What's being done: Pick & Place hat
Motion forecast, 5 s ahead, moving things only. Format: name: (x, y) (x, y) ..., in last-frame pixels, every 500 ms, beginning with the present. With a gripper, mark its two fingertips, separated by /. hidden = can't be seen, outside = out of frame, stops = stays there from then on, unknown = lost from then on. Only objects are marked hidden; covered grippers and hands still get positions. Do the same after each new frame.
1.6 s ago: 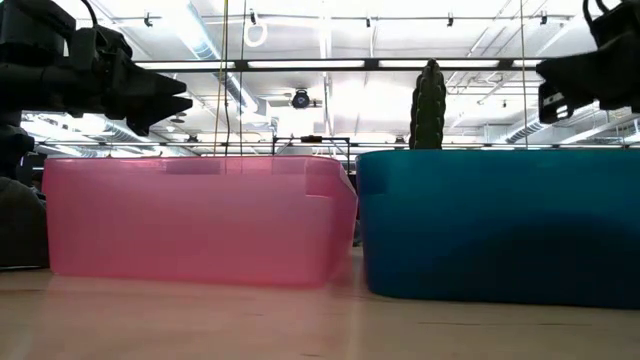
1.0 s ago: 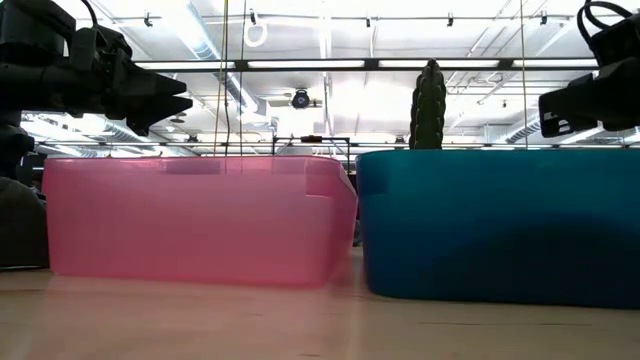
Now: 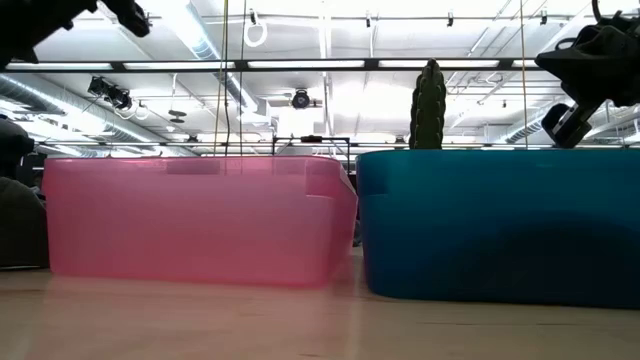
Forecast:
grey baseball cap: (14, 225) (14, 225) (14, 225) (14, 225) (14, 225) (14, 225) (14, 225) (7, 227) hidden hidden (175, 22)
robot's right gripper: (536, 60)/(535, 63) (537, 82)/(536, 84) stops

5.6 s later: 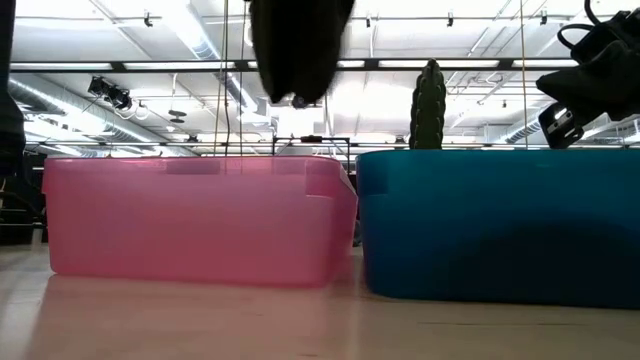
grey baseball cap: (298, 42) (368, 62) (393, 84) (418, 106) (459, 124) (480, 130) stops
robot's left gripper: outside (359, 9)/(359, 8) (380, 33)/(379, 32) (387, 94)/(387, 93) (389, 108)/(386, 98) (406, 65)/(397, 31) outside outside outside outside outside
robot's right gripper: (538, 84)/(536, 86) (537, 85)/(536, 87) (537, 87)/(535, 89) (537, 88)/(535, 90) (537, 88)/(535, 89) (537, 88)/(535, 89) (537, 88)/(535, 90) (537, 88)/(535, 90) (537, 87)/(535, 90) (532, 65)/(531, 68) (515, 7)/(514, 10)

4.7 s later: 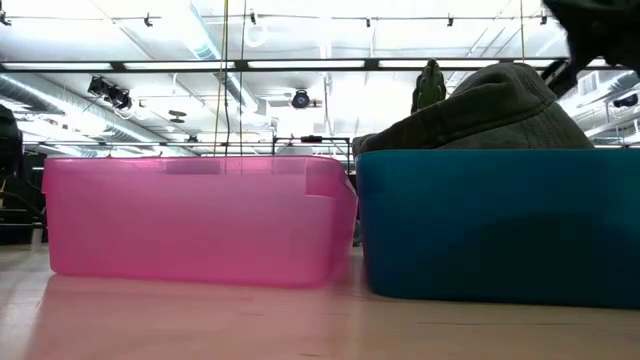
grey baseball cap: (480, 130) (480, 130) (480, 136) (480, 143) (472, 164) (466, 170) stops
robot's right gripper: (538, 5)/(536, 7) outside (463, 64)/(462, 65) (513, 114)/(513, 115) (511, 226)/(510, 225) (494, 167)/(493, 167) (431, 41)/(431, 41) (480, 28)/(479, 30) (511, 37)/(510, 39) (529, 29)/(528, 30) (510, 87)/(509, 88)

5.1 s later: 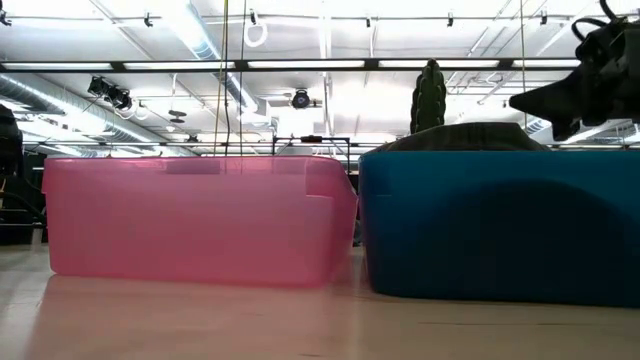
dark folded cloth: hidden hidden hidden hidden hidden hidden hidden hidden hidden (185, 156) (211, 94)
robot's left gripper: outside outside (237, 67)/(237, 66) (213, 133)/(213, 133) (197, 167)/(204, 167) (183, 186)/(201, 189) (179, 207)/(193, 212) (172, 211)/(172, 211) (162, 192)/(162, 192) (174, 140)/(173, 140) (212, 81)/(212, 81)

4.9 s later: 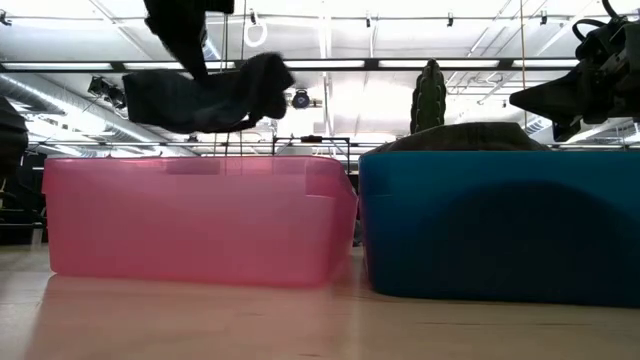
dark folded cloth: (208, 97) (221, 101) (233, 161) (230, 202) (230, 234) stops
robot's left gripper: (205, 83)/(205, 83) (237, 84)/(237, 84) (247, 133)/(247, 133) (244, 150)/(243, 150) (247, 154)/(245, 157) (300, 155)/(316, 152) (296, 164)/(312, 159) (290, 208)/(306, 207) (293, 221)/(297, 222) (289, 174)/(289, 174) (254, 97)/(254, 97)

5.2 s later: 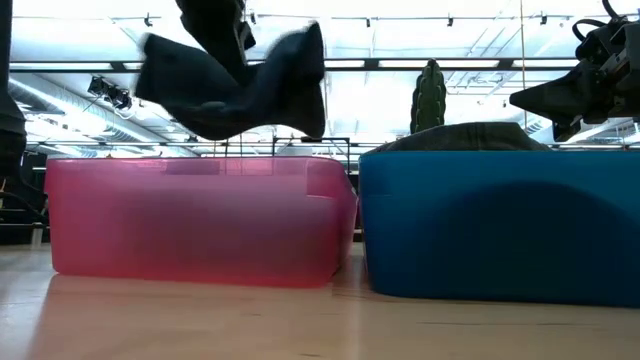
dark folded cloth: (230, 234) (230, 234) (235, 236) (246, 238) stops
dark folded cloth: (235, 87) (247, 136) (242, 182) (246, 201) stops
pink plastic bin: (200, 220) (200, 220) (210, 221) (230, 221) stops
robot's left gripper: (245, 82)/(245, 82) (251, 107)/(251, 106) (237, 183)/(236, 183) (259, 190)/(259, 191) (261, 185)/(257, 186) (270, 132)/(266, 128) (259, 87)/(253, 79) (230, 38)/(224, 27) (177, 17)/(161, 0) (162, 15)/outside (164, 25)/(144, 8)

